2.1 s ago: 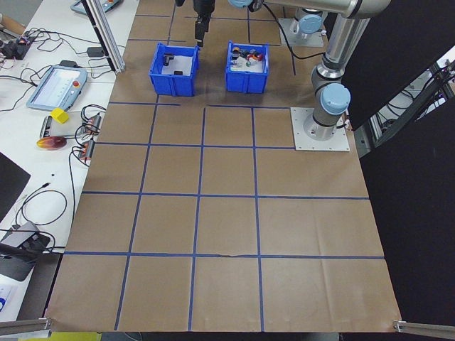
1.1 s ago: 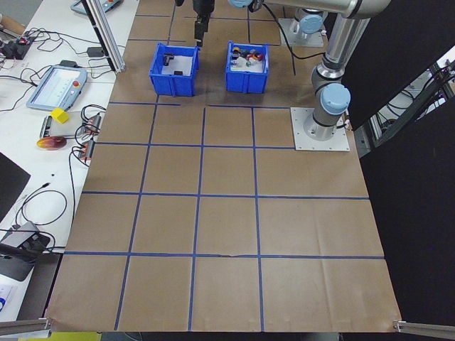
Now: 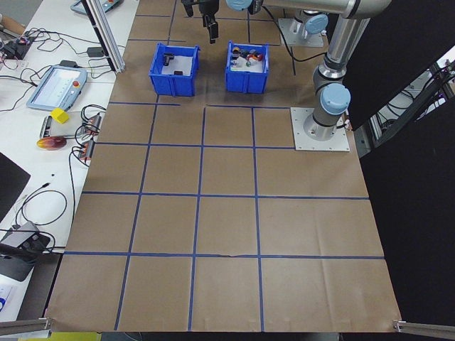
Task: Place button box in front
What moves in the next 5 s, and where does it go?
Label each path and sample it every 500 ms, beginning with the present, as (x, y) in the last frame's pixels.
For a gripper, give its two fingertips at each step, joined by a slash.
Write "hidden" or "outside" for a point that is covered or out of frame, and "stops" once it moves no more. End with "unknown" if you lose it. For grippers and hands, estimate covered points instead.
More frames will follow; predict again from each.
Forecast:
blue bin of colored buttons: (247, 67) (247, 67) (247, 67) (247, 67) (247, 67) (247, 67) (241, 69) (230, 70) (206, 70) (195, 68) (186, 67)
blue bin with black parts: (174, 70) (174, 70) (174, 70) (174, 70) (174, 70) (174, 70) (168, 53) (166, 35) (174, 11) (183, 8) (193, 7)
left gripper: outside outside outside (182, 60)/(200, 61) (185, 62)/(198, 63) (189, 65)/(196, 66) (184, 47)/(191, 47) (180, 33)/(186, 33) outside outside outside
right gripper: (212, 43)/(216, 38) (226, 45)/(236, 42) (240, 47)/(255, 46) (252, 50)/(271, 50) (256, 56)/(273, 57) (259, 62)/(274, 64) (256, 61)/(266, 63) (247, 61)/(253, 61) (224, 59)/(230, 60) (212, 59)/(219, 60) (202, 58)/(209, 60)

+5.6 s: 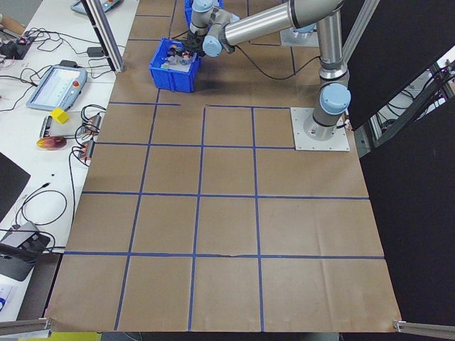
blue bin with black parts: (204, 6) (212, 8) (220, 11) (228, 13) (232, 21) (235, 29) (238, 38) (240, 46) (243, 55) (245, 58) (245, 59)
left gripper: outside outside outside outside outside outside (251, 32)/(257, 32) (254, 39)/(260, 39) (257, 47)/(263, 47) (256, 49)/(265, 49) (251, 44)/(265, 45)
right gripper: (191, 58)/(198, 60) (195, 56)/(201, 55) (199, 54)/(204, 50) (204, 52)/(207, 46) (207, 56)/(210, 49) (209, 60)/(212, 52) stops

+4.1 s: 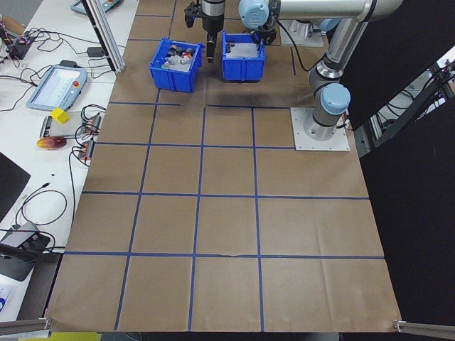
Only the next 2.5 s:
left gripper: (257, 48)/(263, 48) (256, 50)/(266, 50) (251, 43)/(265, 45) (246, 38)/(264, 40) outside outside

